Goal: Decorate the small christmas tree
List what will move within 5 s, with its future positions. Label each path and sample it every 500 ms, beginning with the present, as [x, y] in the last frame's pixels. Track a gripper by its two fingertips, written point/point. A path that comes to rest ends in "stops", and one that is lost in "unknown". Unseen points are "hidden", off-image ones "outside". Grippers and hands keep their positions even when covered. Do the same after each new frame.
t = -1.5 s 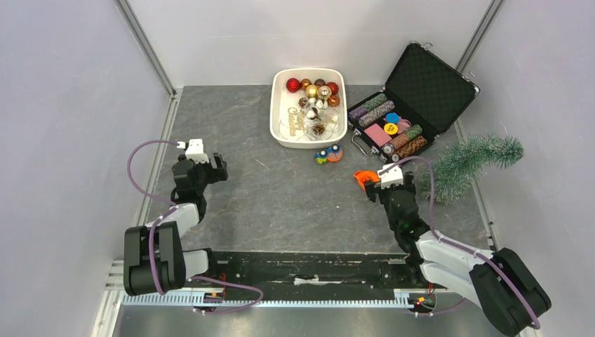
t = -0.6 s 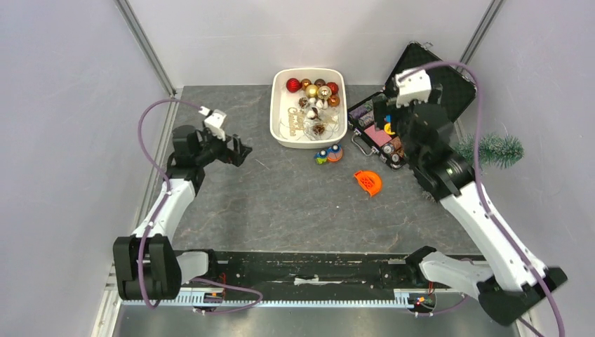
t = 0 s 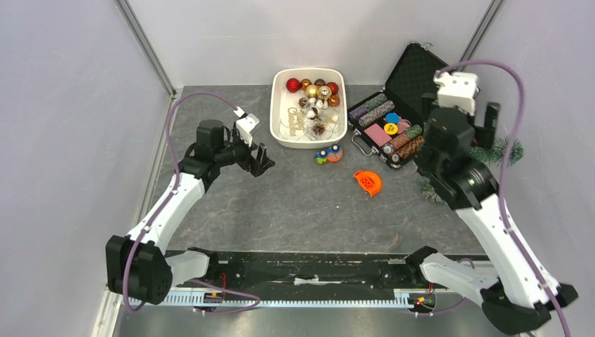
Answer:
small frosted green christmas tree: [469, 168] [469, 168] [469, 168] [469, 168] [474, 165] [482, 162] [483, 159] [492, 161] [493, 153] [479, 138] [434, 114]
robot's right gripper: [452, 111]/[494, 118] [480, 134]/[524, 153] [470, 141]/[508, 162] [475, 150]/[506, 176] [492, 139]/[521, 169] [500, 135]/[526, 165] [487, 134]/[513, 162] [498, 144]/[511, 157] [506, 152]/[506, 152] [490, 133]/[491, 133] [445, 101]/[445, 101]

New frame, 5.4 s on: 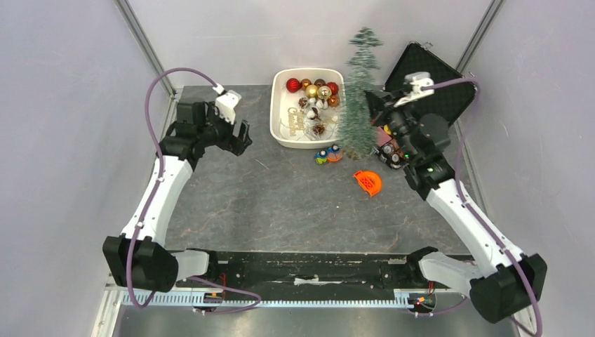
small frosted green christmas tree: [359, 99] [270, 119] [255, 130] [263, 137] [274, 139] stops
robot's left gripper: [231, 129]/[251, 141] [201, 124]/[223, 130] [190, 125]/[213, 130] [198, 124]/[219, 130] [202, 126]/[223, 132] [207, 127]/[227, 133] [214, 134]/[233, 141] [216, 138]/[234, 144] stops
robot's right gripper: [365, 90]/[365, 90] [276, 103]/[276, 103] [256, 123]/[256, 122] [264, 134]/[264, 134] [271, 145]/[285, 123] [283, 152]/[298, 125] [336, 123]/[354, 108] [325, 115]/[334, 109] [324, 125]/[332, 117] [324, 125]/[327, 123] [327, 103]/[327, 103]

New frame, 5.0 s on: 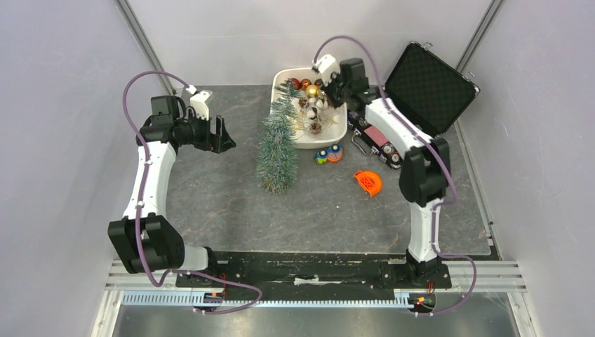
wire string lights with clear battery box: [318, 116] [364, 91] [392, 189] [329, 194] [304, 186] [298, 187] [292, 186] [285, 184] [283, 183] [288, 183] [302, 175]
robot's left gripper: [217, 139]/[234, 144] [205, 121]/[227, 131] [214, 130]/[234, 143] [240, 142]/[254, 161] [260, 154]/[269, 178] [269, 175]/[269, 175] [259, 178]/[259, 178] [239, 169]/[239, 169] [240, 172]/[240, 172] [242, 175]/[242, 175] [255, 186]/[255, 186]
robot's right gripper: [328, 95]/[328, 95] outside [384, 36]/[384, 36] [291, 129]/[291, 129] [266, 163]/[267, 163] [264, 167]/[264, 167] [290, 191]/[302, 167] [319, 201]/[333, 180] [312, 179]/[329, 165] [323, 168]/[323, 168] [355, 138]/[355, 138]

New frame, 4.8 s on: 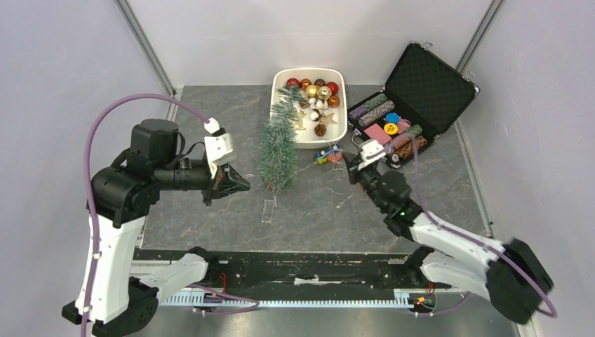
wire string lights with clear battery box: [296, 184] [315, 154] [320, 131] [311, 117] [297, 115] [284, 114] [286, 112] [283, 113] [282, 126] [282, 133] [280, 135]
robot's left gripper: [251, 185]/[251, 185] [266, 172]/[266, 172] [273, 138]/[273, 138] [253, 126]/[253, 126] [233, 120]/[233, 120] [224, 122]/[224, 122] [222, 130]/[222, 130] [226, 142]/[226, 142] [232, 146]/[232, 146] [243, 166]/[243, 166] [239, 172]/[239, 172]
robot's right gripper: [343, 152]/[343, 152] [390, 82]/[390, 82] [431, 11]/[431, 11] outside outside [322, 1]/[322, 1] outside outside [303, 23]/[303, 23] [303, 38]/[303, 38] [298, 43]/[298, 43]

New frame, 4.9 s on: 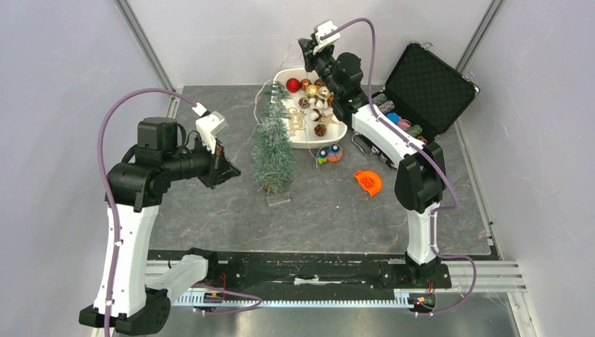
wire string lights with clear battery box: [281, 135] [278, 138] [274, 142] [278, 143] [281, 143] [284, 143] [289, 146] [295, 149] [304, 156] [306, 166] [304, 176]
robot's left gripper: [240, 171]/[240, 171] [234, 174]/[234, 174] [220, 152]/[220, 152] [228, 134]/[228, 134] [237, 131]/[241, 132] [232, 132]/[246, 137] [233, 131]/[248, 139] [230, 127]/[245, 137] [226, 129]/[242, 141] [255, 156]/[263, 173] [295, 180]/[296, 201]
robot's right gripper: [299, 40]/[299, 40] [282, 56]/[282, 56] [285, 56]/[285, 56] [310, 59]/[311, 59] [311, 57]/[312, 56] [314, 51]/[314, 51] [338, 59]/[338, 59] [368, 67]/[368, 67] [382, 83]/[382, 83] [350, 125]/[350, 125] [324, 154]/[324, 154]

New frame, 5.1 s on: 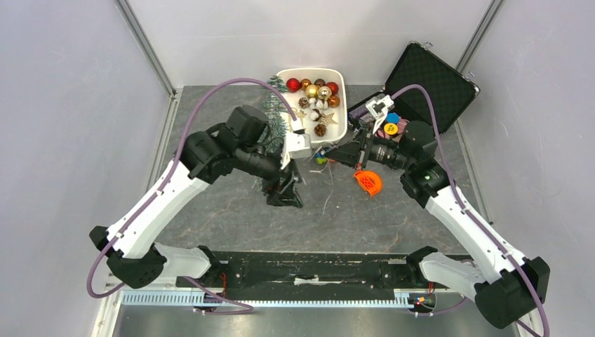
wire string lights with clear battery box: [304, 178] [305, 179] [305, 180] [303, 181] [295, 184] [290, 193] [289, 198] stops
robot's left gripper: [302, 182]/[303, 204] [321, 172]/[328, 195] [330, 166]/[340, 185] [323, 184]/[323, 184] [285, 189]/[285, 189] [220, 181]/[220, 181] [224, 202]/[224, 202] [224, 201]/[227, 207] [234, 198]/[238, 203] stops
robot's right gripper: [325, 153]/[325, 153] [331, 147]/[331, 147] [330, 144]/[331, 144] [330, 144]/[330, 144] [324, 161]/[324, 161] [313, 172]/[315, 170] [305, 175]/[311, 169] [292, 222]/[294, 206] [291, 210]/[292, 200] [282, 203]/[282, 195] [283, 201]/[283, 201]

